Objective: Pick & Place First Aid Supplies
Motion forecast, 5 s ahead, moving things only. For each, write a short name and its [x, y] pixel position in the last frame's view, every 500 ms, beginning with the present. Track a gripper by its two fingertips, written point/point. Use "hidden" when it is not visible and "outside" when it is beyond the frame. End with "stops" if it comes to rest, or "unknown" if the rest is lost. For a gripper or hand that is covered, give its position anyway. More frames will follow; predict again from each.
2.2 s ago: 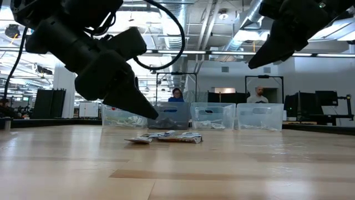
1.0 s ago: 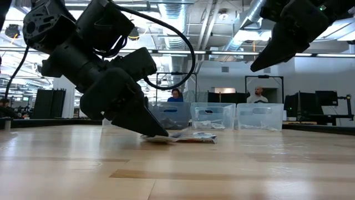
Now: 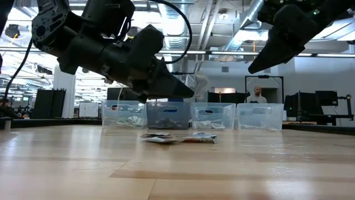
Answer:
white and blue wipe packet: [197, 85] hidden hidden hidden hidden [167, 122] stops
white and blue sachet: [204, 135] [204, 135] [204, 135] [204, 135] [204, 135] [204, 135] [204, 135] [204, 135] [204, 135] [204, 137] [198, 95]
white and orange sachet: [197, 140] [197, 140] [197, 140] [197, 140] [197, 140] [197, 140] [197, 140] [197, 140] [197, 140] [201, 140] [205, 141]
robot's left gripper: [192, 92]/[192, 92] [192, 59]/[192, 59] [177, 60]/[177, 60] [166, 83]/[166, 83] [166, 86]/[166, 86] [166, 85]/[168, 86] [174, 62]/[175, 62] [156, 59]/[154, 53] [143, 46]/[140, 40] [148, 51]/[146, 46] [147, 51]/[146, 46]
robot's right gripper: [250, 70]/[250, 71] [240, 82]/[242, 83] [238, 90]/[242, 91] [241, 92]/[245, 93] [234, 85]/[238, 86] [229, 83]/[233, 85] [224, 72]/[227, 76] [225, 73]/[225, 77] [200, 124]/[201, 126] [203, 134]/[205, 135] [206, 121]/[206, 121]

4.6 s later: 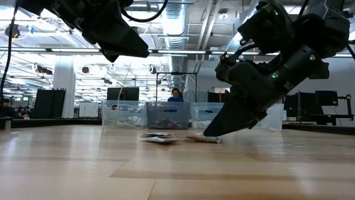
white and blue sachet: [204, 137] [197, 85] hidden hidden hidden [194, 26] [195, 81] [210, 116] [206, 124] stops
robot's left gripper: [148, 51]/[146, 46] [147, 51]/[146, 46] [148, 51]/[146, 45] outside outside [175, 20]/[176, 15] [153, 61]/[156, 60] [145, 68]/[148, 68] [167, 64]/[169, 63] [177, 62]/[178, 61] [189, 54]/[190, 52]
robot's right gripper: [206, 137]/[207, 137] [202, 101]/[202, 101] outside outside outside [197, 8]/[197, 8] [205, 81]/[205, 81] [209, 101]/[211, 102] [205, 101]/[207, 102] [207, 82]/[205, 84] [221, 93]/[216, 96]

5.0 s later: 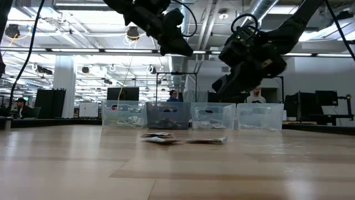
white and orange sachet: [206, 141] [206, 141] [206, 141] [208, 139] [205, 121] [187, 84] [187, 22] [218, 84] [232, 91] [247, 97] [248, 126]
robot's left gripper: [189, 54]/[190, 52] [200, 43]/[201, 40] [170, 59]/[170, 56] [146, 57]/[145, 54] [128, 72]/[127, 69] [119, 86]/[119, 84] [125, 83]/[124, 79] [126, 78]/[125, 74] stops
robot's right gripper: [221, 93]/[216, 96] [255, 123]/[245, 121] [234, 123]/[225, 118] [227, 144]/[218, 138] [227, 143]/[226, 143] [201, 81]/[201, 81] [203, 14]/[203, 14] [220, 77]/[220, 77] [241, 87]/[241, 87] [248, 90]/[248, 89] [231, 85]/[232, 86]

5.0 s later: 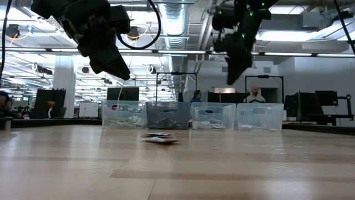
white and orange sachet: [157, 135] [157, 135] [160, 135] [162, 135] [164, 135] [166, 135] [169, 124] [173, 106] [176, 65] [177, 43] [177, 42]
robot's left gripper: [128, 76]/[127, 73] [139, 70]/[138, 66] [147, 106]/[145, 105] [145, 135]/[143, 137] [148, 134]/[148, 135] [163, 109]/[163, 108] [166, 133]/[164, 133] [163, 131]/[162, 131] [176, 54]/[176, 54] [176, 44]/[176, 43] [176, 44]/[176, 44]
robot's right gripper: [231, 85]/[232, 86] [204, 58]/[203, 59] [210, 47]/[208, 50] [211, 47]/[209, 50] [211, 47]/[208, 50] [210, 46]/[208, 49] [210, 47]/[208, 50] [210, 46]/[208, 49] [209, 43]/[206, 46] [198, 36]/[196, 35] [192, 30]/[190, 29]

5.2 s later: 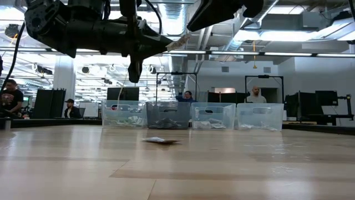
white and orange sachet: [177, 42] [177, 40] [177, 38] [230, 72] [246, 100] [257, 118] [259, 123] [261, 127] stops
white and orange sachet: [161, 140] [161, 140] [161, 140] [161, 140] [161, 140] [161, 140] [161, 140] [161, 140] [166, 141] [170, 142] [177, 82]
robot's left gripper: [176, 44]/[176, 44] [177, 38]/[177, 38] [176, 36]/[176, 30] [167, 5]/outside [171, 37]/[170, 25] [171, 39]/[170, 28] [164, 66]/[163, 59] [156, 124]/[153, 120] [170, 139]/[164, 142] [166, 144]/[165, 144] [187, 64]/[187, 64]
robot's right gripper: [191, 31]/[189, 30] [189, 33]/[188, 33] [188, 33]/[188, 33] [230, 68]/[230, 68] [256, 80]/[257, 79] [250, 79]/[255, 75] [248, 54]/[253, 53] [281, 2]/[281, 10] [273, 19]/[273, 24] [275, 34]/[275, 38] [270, 33]/[270, 37]

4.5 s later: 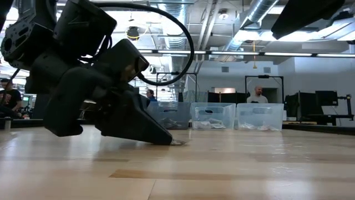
white and orange sachet: [170, 142] [177, 82] [184, 22] [184, 20] [182, 15] [180, 12] [178, 10] [207, 62] [233, 74] [244, 86] [250, 109]
robot's left gripper: [166, 144]/[165, 144] [187, 64]/[187, 64] [188, 16]/[188, 16] [187, 14]/[187, 13] [186, 4]/[186, 3] [186, 3]/[186, 2] [186, 4]/[186, 4] [185, 17]/[186, 14] [150, 27]/[150, 25] [106, 42]/[105, 40] [100, 58]/[99, 56]
robot's right gripper: [275, 34]/[275, 38] [270, 33]/[270, 37] [238, 33]/[240, 36] outside/[212, 1] [201, 5]/[201, 8] [195, 14]/[195, 16] [192, 8]/[192, 8] [214, 53]/[214, 53] [234, 74]/[234, 74] [249, 79]/[249, 79] [249, 93]/[253, 91]

